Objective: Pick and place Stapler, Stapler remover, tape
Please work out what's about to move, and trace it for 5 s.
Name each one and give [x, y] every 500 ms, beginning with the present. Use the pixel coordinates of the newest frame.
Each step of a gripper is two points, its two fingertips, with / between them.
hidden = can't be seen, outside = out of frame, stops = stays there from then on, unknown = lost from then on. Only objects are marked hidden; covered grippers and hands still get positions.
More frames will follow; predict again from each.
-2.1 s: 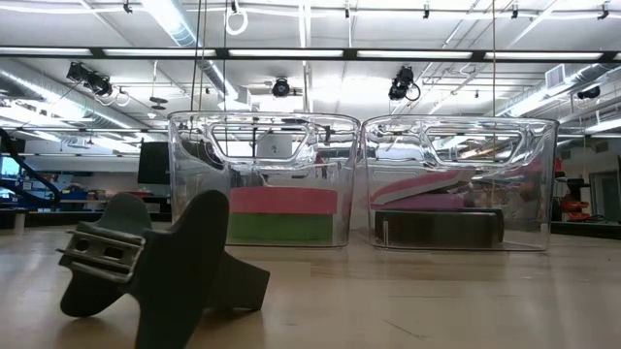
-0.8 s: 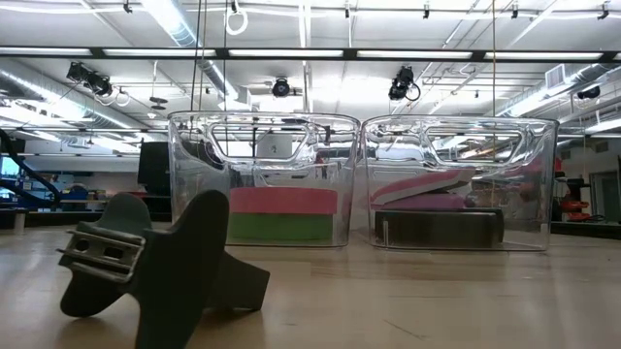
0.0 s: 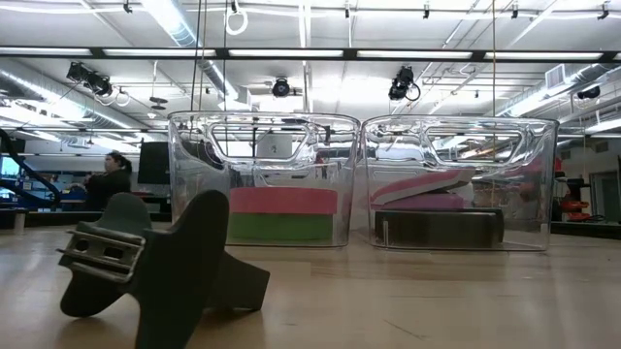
green tape roll: hidden hidden hidden [0, 87] [149, 24] [264, 87] [272, 144] [278, 176] stops
robot's left gripper: outside outside outside outside [165, 58]/[164, 55] [257, 108]/[261, 106] [267, 159]/[270, 158] [271, 162]/[279, 160] [269, 125]/[280, 118] [233, 66]/[238, 36] outside

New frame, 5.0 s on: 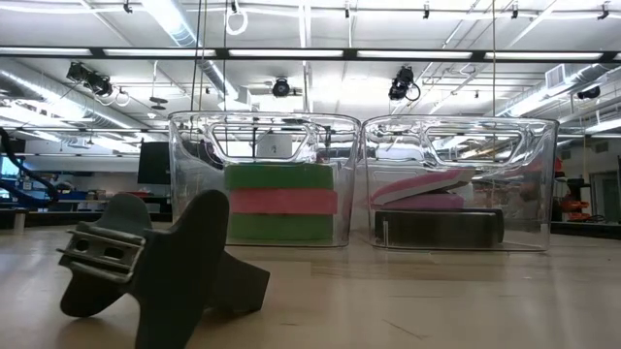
black staple remover: [161, 267] [161, 267] [147, 270] [120, 269] [150, 173] [215, 1] [303, 3] [311, 44] hidden hidden hidden
robot's left gripper: outside [144, 177]/[146, 142] [163, 248]/[180, 248] [143, 263]/[144, 264] [154, 200]/[156, 199] [198, 18]/[201, 13] [287, 10]/[289, 6] [306, 58]/[308, 57] [288, 82]/[289, 82] [305, 110]/[306, 109] [316, 154]/[317, 153]
robot's right gripper: outside outside outside outside outside outside outside [444, 5]/[441, 9] [454, 14]/[452, 17] stops

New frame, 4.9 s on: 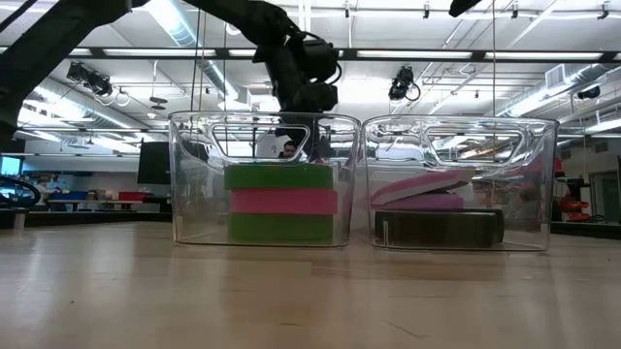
robot's left gripper: [315, 151]/[316, 150] [319, 157]/[323, 154] [304, 140]/[310, 133] [270, 38]/[269, 24] outside outside [185, 4]/outside [155, 45]/[143, 33] [156, 77]/[141, 67] [165, 81]/[152, 71] [170, 87]/[161, 79]
robot's right gripper: [454, 13]/[453, 17] [449, 11]/[449, 15] [449, 11]/[449, 16] [434, 4]/[436, 8] outside outside outside outside/[449, 6] [497, 104]/[490, 115] [515, 22]/[504, 37] [515, 23]/[504, 39]

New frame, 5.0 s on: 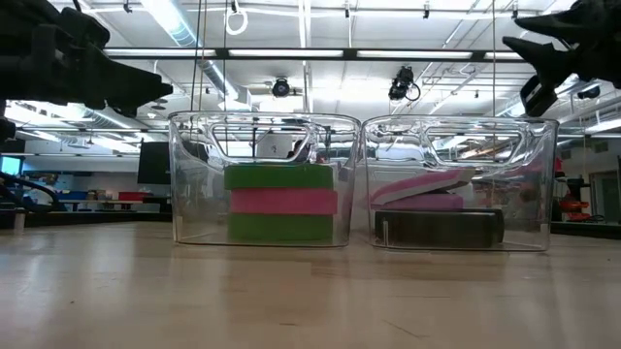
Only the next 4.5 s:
robot's left gripper: [170, 87]/[161, 79] [174, 96]/[170, 89] [174, 93]/[167, 86] [160, 76]/[144, 66] [154, 76]/[135, 65] [154, 70]/[134, 58] stops
robot's right gripper: [515, 23]/[504, 39] [492, 81]/[487, 87] [506, 73]/[496, 82] stops

